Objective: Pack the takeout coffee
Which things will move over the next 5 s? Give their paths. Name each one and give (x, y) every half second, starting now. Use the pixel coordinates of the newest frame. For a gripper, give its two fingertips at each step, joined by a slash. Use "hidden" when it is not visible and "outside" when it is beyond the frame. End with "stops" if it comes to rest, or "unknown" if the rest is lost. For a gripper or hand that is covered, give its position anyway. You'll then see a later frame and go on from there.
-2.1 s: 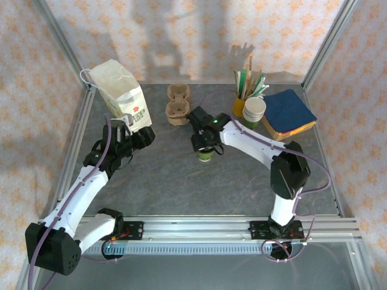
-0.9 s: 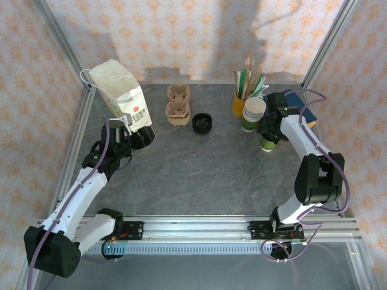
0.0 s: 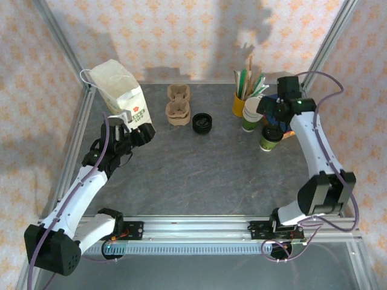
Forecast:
brown pulp cup carrier: (178, 102) (178, 102) (178, 102) (178, 102) (179, 102) (179, 102) (179, 100) (180, 97) (183, 96) (188, 105) (193, 122)
robot's left gripper: (140, 133)/(152, 128) (150, 130)/(161, 124) (165, 124)/(174, 117) (165, 120)/(173, 112) (166, 117)/(173, 110) (168, 114)/(173, 109) (169, 110)/(171, 107) (170, 106)/(171, 105) (169, 100)/(169, 99) (171, 114)/(172, 114) (171, 126)/(171, 126)
robot's right gripper: (264, 109)/(285, 116) (259, 108)/(279, 118) (236, 125)/(251, 135) (219, 133)/(235, 141) (220, 135)/(236, 143) (220, 135)/(236, 143) (220, 136)/(236, 144) (220, 136)/(237, 145) (221, 131)/(238, 138) (220, 113)/(237, 116) (198, 124)/(215, 121)

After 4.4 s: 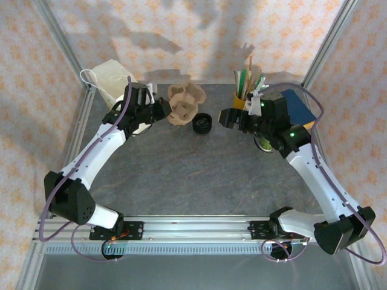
brown pulp cup carrier: (187, 101) (193, 121) (192, 128) (192, 130) (192, 131) (192, 131) (192, 130) (192, 130) (193, 131) stops
robot's left gripper: (169, 108)/(171, 108) (171, 122)/(172, 122) (171, 130)/(171, 130) (172, 130)/(172, 130) (174, 129)/(174, 129) (174, 129)/(174, 129) (174, 128)/(174, 128) (174, 128)/(175, 128) (174, 129)/(175, 129) (173, 129)/(176, 129) (153, 111)/(164, 110)
robot's right gripper: (221, 116)/(238, 120) (201, 122)/(218, 120) (194, 128)/(212, 125) (192, 132)/(208, 129) (192, 133)/(204, 130) (193, 133)/(202, 130) (193, 133)/(202, 131) (193, 133)/(203, 130) (194, 132)/(202, 130) (195, 132)/(202, 130) (197, 134)/(203, 133)

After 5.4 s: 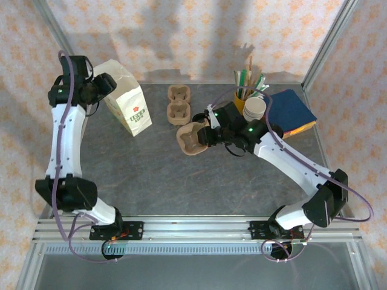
brown pulp cup carrier: (197, 135) (199, 135) (200, 137) (201, 136) (202, 133) (204, 126) (203, 123) (203, 121) (201, 127) (199, 134) (198, 143)
white paper bag: (121, 97) (122, 97) (122, 97) (128, 110) (139, 130) (154, 146) (177, 150) (201, 155) (198, 154) stops
robot's left gripper: (100, 92)/(111, 84) (99, 98)/(109, 90) (103, 98)/(107, 96) (105, 108)/(105, 108) (122, 133)/(123, 133) (148, 150)/(148, 150) (180, 150)/(181, 150) (183, 148)/(183, 148) (177, 149)/(178, 149) (180, 153)/(181, 153) (179, 152)/(180, 153)
robot's right gripper: (200, 137)/(206, 135) (202, 137)/(208, 135) (203, 138)/(209, 137) (205, 137)/(210, 136) (209, 132)/(214, 131) (210, 124)/(214, 123) (209, 118)/(214, 117) (209, 120)/(213, 119) (206, 129)/(210, 127) (202, 130)/(206, 127) (204, 137)/(207, 133)

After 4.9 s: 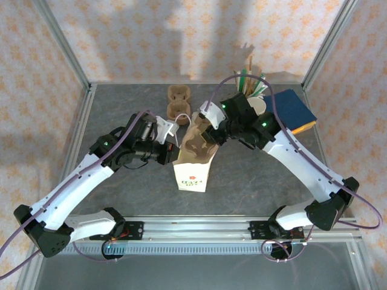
brown pulp cup carrier: (198, 142) (199, 148) (199, 152) (198, 154) (196, 157) (195, 158) (195, 158) stops
white paper bag: (195, 153) (197, 154) (197, 155) (197, 156) (196, 155) (196, 155) (196, 155) (195, 155) (194, 154) (187, 152) (187, 152)
robot's left gripper: (180, 153)/(180, 153) (180, 152)/(180, 152) (179, 153)/(180, 153) (179, 153)/(180, 153) (175, 152)/(175, 152) (175, 151)/(176, 151) (175, 150)/(175, 150) (175, 150)/(175, 150) (175, 149)/(175, 149) (166, 140)/(175, 141) (144, 124)/(158, 125)
robot's right gripper: (203, 134)/(207, 130) (205, 143)/(207, 138) (201, 151)/(203, 146) (200, 155)/(202, 151) (201, 158)/(204, 154) (200, 161)/(203, 156) (199, 164)/(204, 154) (196, 161)/(204, 148) (187, 139)/(200, 129) (203, 118)/(219, 120) (200, 128)/(212, 131)

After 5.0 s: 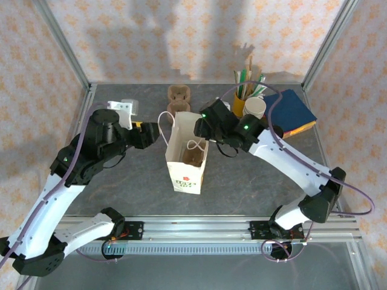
brown pulp cup carrier: (192, 159) (193, 159) (200, 154) (193, 156) (190, 160) (190, 163) (192, 167) (192, 169) hidden hidden hidden
white paper bag: (187, 152) (187, 152) (195, 152) (195, 159) (191, 158) (188, 156) (190, 158) (191, 160) stops
robot's left gripper: (143, 124)/(158, 125) (140, 123)/(155, 123) (133, 118)/(149, 118) (124, 116)/(142, 117) (133, 116)/(150, 117) (175, 122)/(186, 122) (200, 137)/(206, 138) (196, 153)/(200, 154) (196, 165)/(199, 166) (201, 174)/(203, 174) (204, 178)/(205, 178)
robot's right gripper: (200, 128)/(212, 131) (206, 131)/(209, 132) (207, 126)/(207, 126) (208, 131)/(208, 131) (203, 131)/(203, 131) (210, 135)/(210, 135) (214, 138)/(214, 138) (215, 140)/(215, 140) stops

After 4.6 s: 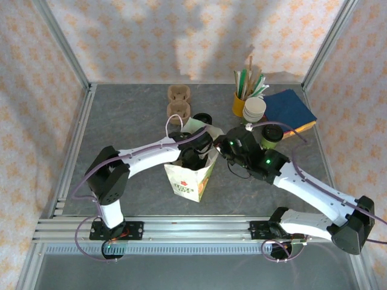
brown pulp cup carrier: hidden hidden hidden hidden (192, 167) (195, 165) (199, 162) (196, 163) (193, 165) (190, 159) (194, 169)
white paper bag: (193, 161) (193, 160) (194, 160) (194, 159) (194, 158) (196, 158) (198, 158) (199, 166) (198, 170) (193, 157) (191, 163)
robot's left gripper: (202, 175)/(203, 175) (204, 178)/(205, 178) (203, 179)/(204, 179) (203, 177)/(204, 178) (205, 160)/(206, 160) (201, 138)/(203, 138) (159, 108)/(168, 107) (134, 124)/(145, 119) stops
robot's right gripper: (216, 141)/(216, 141) (217, 141)/(217, 141) (217, 141)/(217, 141) (218, 140)/(218, 140) (219, 140)/(219, 140) (220, 140)/(220, 140) (219, 138)/(219, 138) (214, 143)/(214, 143) (211, 144)/(211, 144) (207, 132)/(207, 132) (206, 137)/(206, 137)

